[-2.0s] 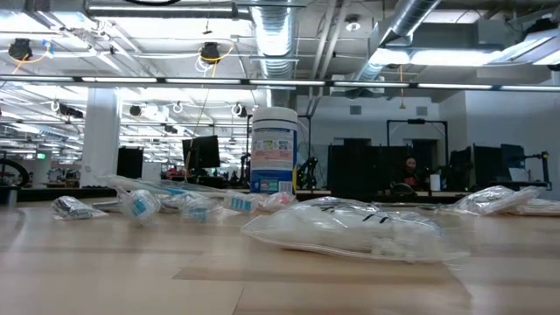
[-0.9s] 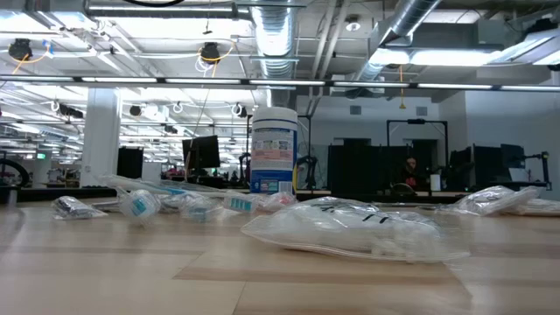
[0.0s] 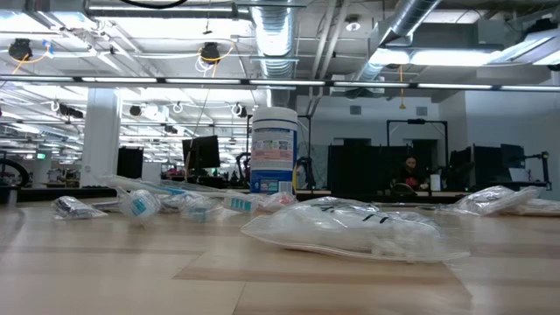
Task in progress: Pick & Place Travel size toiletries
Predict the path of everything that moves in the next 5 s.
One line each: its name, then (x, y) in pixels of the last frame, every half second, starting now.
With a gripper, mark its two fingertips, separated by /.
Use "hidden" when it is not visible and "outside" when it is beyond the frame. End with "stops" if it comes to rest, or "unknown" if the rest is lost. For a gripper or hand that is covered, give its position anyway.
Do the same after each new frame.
wrapped teal toothbrush: (179, 192) (179, 192) (179, 192) (179, 192) (179, 192) (179, 192) (182, 187) (187, 173) (203, 93) (216, 21) (202, 3)
robot's left gripper: outside outside outside (215, 19)/(208, 9) (235, 130)/(226, 125) (206, 170)/(201, 166) (204, 196)/(202, 194) (205, 199)/(204, 198) (229, 83)/(229, 82) outside outside
robot's right gripper: outside outside outside outside outside (316, 3)/(316, 11) (316, 5)/(316, 12) (316, 6)/(316, 13) (316, 5)/(316, 12) outside outside

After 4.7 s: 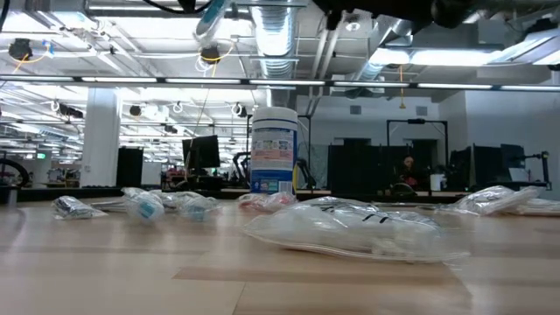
wrapped teal toothbrush: (219, 5) (197, 3) (191, 6) (177, 4) hidden hidden hidden hidden hidden hidden hidden
robot's right gripper: outside outside outside outside/(252, 12) outside (311, 3)/(311, 15) outside/(308, 8) stops

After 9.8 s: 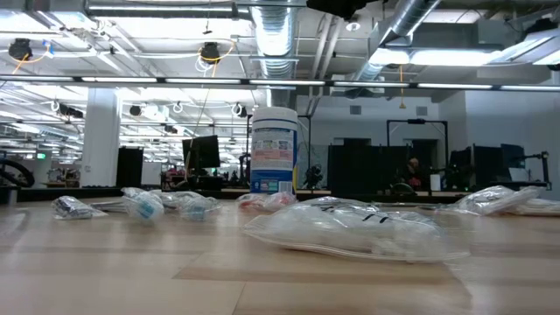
wrapped light blue toothbrush: (142, 205) (142, 205) (142, 205) (142, 205) (143, 203) (143, 201) (144, 199) (43, 89) hidden hidden hidden
wrapped metal nail clipper: (77, 208) (77, 208) (77, 208) (77, 208) (61, 209) (45, 210) (30, 211) stops
robot's left gripper: outside (92, 82)/(92, 82) (107, 164)/(120, 158) (166, 153)/(146, 149) (160, 170)/(132, 169) (155, 215)/(127, 222) (166, 201)/(165, 201) (64, 33)/(65, 31) outside stops

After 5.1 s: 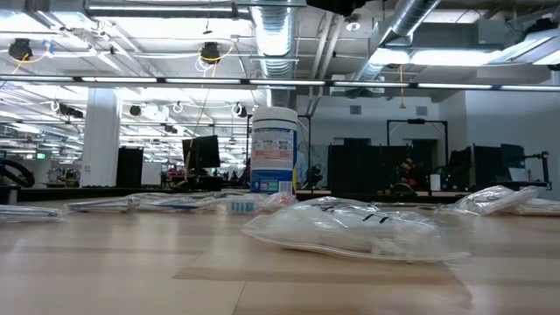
robot's left gripper: outside outside outside outside outside outside outside outside outside outside (7, 9)/(7, 9)
robot's right gripper: outside/(306, 0) outside outside (291, 4)/(291, 14) outside/(293, 6) outside/(293, 7) outside/(293, 7) outside/(294, 10) (294, 0)/(294, 10) outside/(294, 10) (303, 8)/(303, 19)

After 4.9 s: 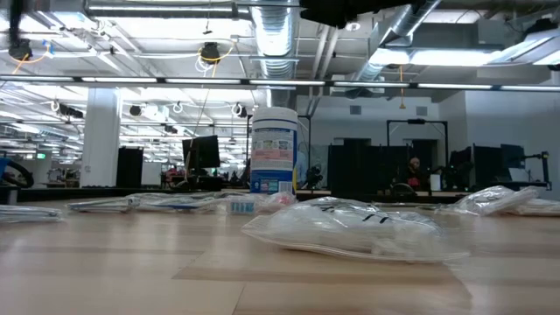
robot's left gripper: outside (93, 82)/(93, 82) (111, 117)/(111, 117) (94, 124)/(93, 124) (101, 161)/(91, 163) (119, 183)/(110, 185) (129, 190)/(117, 193) (137, 190)/(126, 192) (129, 217)/(119, 221) (139, 150)/(139, 149) outside
robot's right gripper: (300, 5)/(301, 15) (315, 19)/(311, 34) (324, 55)/(330, 68) (379, 21)/(381, 36) (393, 9)/(392, 27) (393, 6)/(391, 24) stops

